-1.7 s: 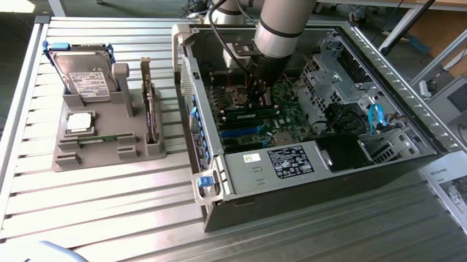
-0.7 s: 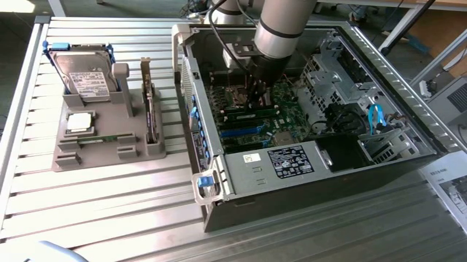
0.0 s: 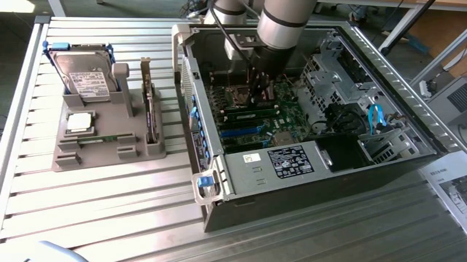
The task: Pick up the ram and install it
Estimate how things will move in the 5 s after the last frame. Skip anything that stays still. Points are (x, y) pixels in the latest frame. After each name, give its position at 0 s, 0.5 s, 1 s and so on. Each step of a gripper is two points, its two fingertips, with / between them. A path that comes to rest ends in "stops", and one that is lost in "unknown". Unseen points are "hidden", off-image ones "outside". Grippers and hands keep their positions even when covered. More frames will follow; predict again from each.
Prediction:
black robot gripper: (247, 104)/(249, 105) (248, 101)/(250, 102) (249, 98)/(252, 98) (251, 94)/(253, 95) (252, 90)/(254, 91) (252, 88)/(254, 89) (253, 86)/(255, 87) (254, 84)/(256, 85) (255, 82)/(257, 83) (256, 80)/(259, 81) (258, 78)/(260, 79)

